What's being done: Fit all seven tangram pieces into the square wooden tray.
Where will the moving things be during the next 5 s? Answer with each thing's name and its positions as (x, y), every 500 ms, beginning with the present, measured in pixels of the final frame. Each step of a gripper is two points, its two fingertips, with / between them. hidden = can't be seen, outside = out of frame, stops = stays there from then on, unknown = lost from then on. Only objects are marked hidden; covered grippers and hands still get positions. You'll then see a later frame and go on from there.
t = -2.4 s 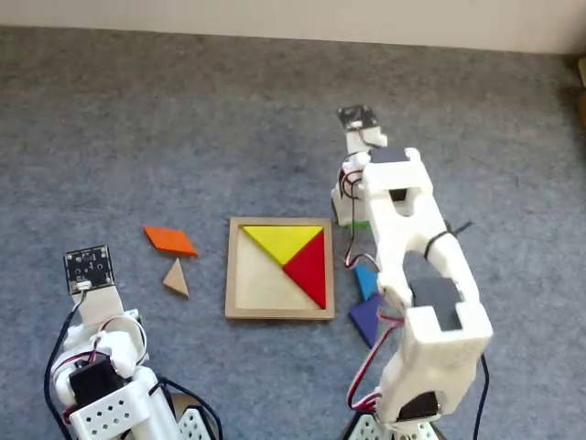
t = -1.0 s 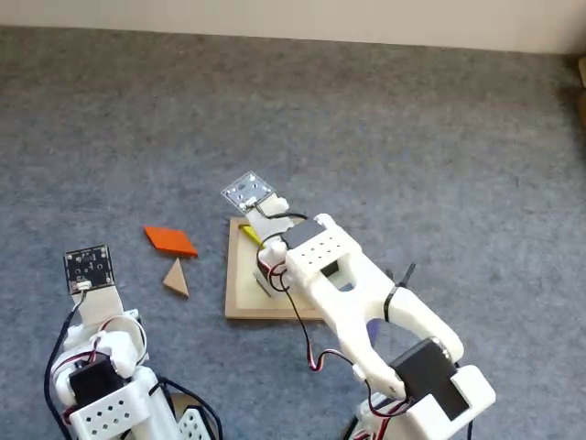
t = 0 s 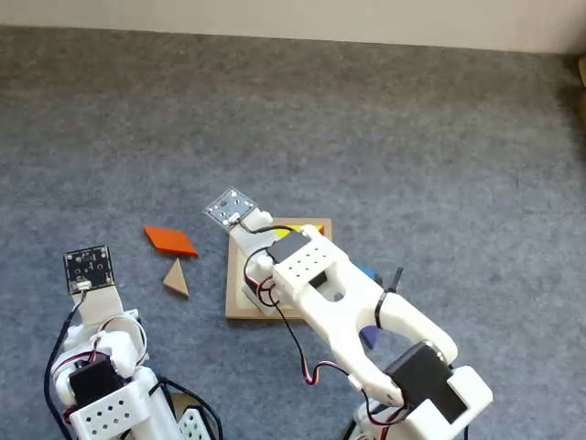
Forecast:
left gripper: (103, 316)/(114, 313) (103, 316)/(114, 313) (103, 316)/(114, 313) (103, 316)/(114, 313) (103, 316)/(114, 313) (103, 316)/(114, 313) (103, 316)/(114, 313) (103, 316)/(114, 313) (103, 316)/(114, 313) (97, 318)/(108, 315) (92, 321)/(103, 317)
right gripper: (268, 297)/(293, 277) (268, 297)/(294, 276) (267, 297)/(296, 274) (268, 295)/(297, 272) (270, 292)/(297, 270) (301, 270)/(332, 254) (339, 262)/(373, 253) (351, 269)/(386, 262) (351, 282)/(386, 277) stops

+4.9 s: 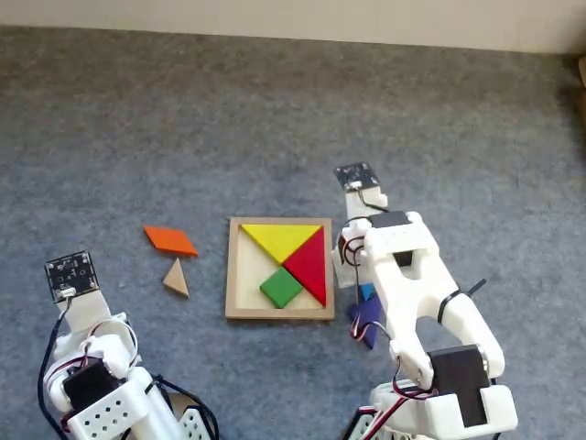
small blue triangle: (368, 283) (367, 285) (363, 292) (359, 296) stops
right gripper: (352, 284)/(385, 276) (353, 285)/(382, 278) (353, 286)/(381, 280) (351, 276)/(382, 272) (348, 278)/(380, 276) (343, 287)/(376, 289) (337, 293)/(370, 297) (340, 296)/(371, 298) (342, 297)/(369, 296) (345, 294)/(368, 293) (346, 294)/(365, 292)

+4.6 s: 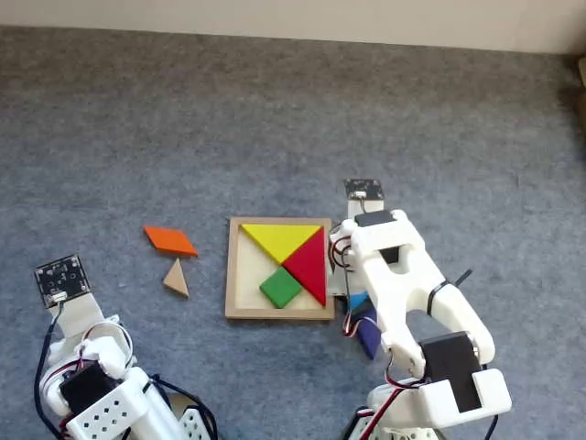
small blue triangle: (355, 296) (354, 296) (354, 292) (351, 287) (341, 287) (325, 288) (308, 290) (299, 291) (299, 291) hidden (301, 291)
right gripper: (346, 293)/(368, 292) (346, 294)/(364, 292) (346, 291)/(364, 288) (343, 285)/(361, 281) (335, 287)/(351, 279) (321, 292)/(332, 280) (307, 296)/(313, 281) (299, 299)/(302, 282) (299, 298)/(303, 281) (298, 290)/(308, 275) (298, 296)/(310, 282)

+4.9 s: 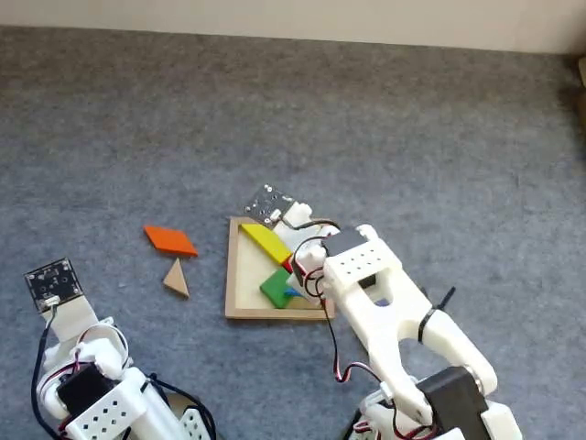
right gripper: (298, 295)/(309, 281) (298, 300)/(311, 285) (298, 304)/(313, 289) (329, 274)/(349, 266) (345, 266)/(370, 263) (346, 282)/(375, 281) (348, 300)/(380, 302) (350, 318)/(385, 323) (352, 321)/(385, 327) stops

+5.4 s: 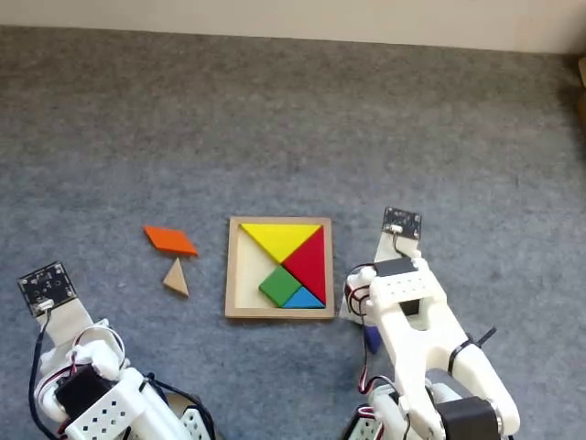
purple triangle: (373, 328) (367, 325) (365, 304) hidden (265, 277) hidden hidden hidden hidden hidden (253, 296)
right gripper: (360, 320)/(385, 324) (354, 317)/(379, 320) (353, 296)/(377, 297) (306, 278)/(330, 269) (255, 287)/(274, 269) (248, 304)/(266, 286) (247, 306)/(264, 287) (244, 310)/(260, 291) (242, 313)/(257, 292) (242, 313)/(258, 291) (244, 293)/(261, 273)

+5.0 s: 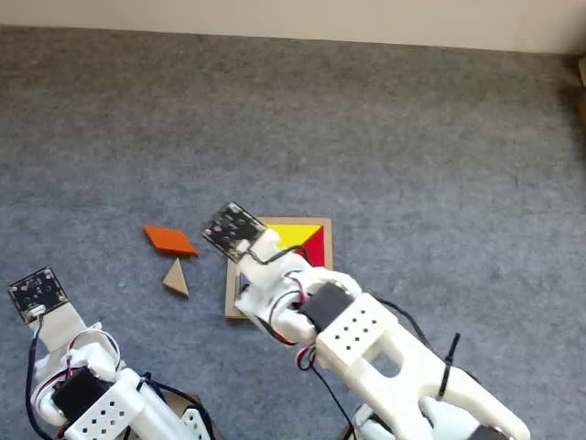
right gripper: (244, 293)/(261, 273) (258, 305)/(274, 288) (257, 304)/(268, 292) (257, 305)/(265, 296) (255, 301)/(261, 294) (246, 292)/(252, 285) (232, 292)/(237, 283) (232, 298)/(236, 289) (241, 304)/(246, 296) (240, 291)/(245, 284) (229, 269)/(234, 262)

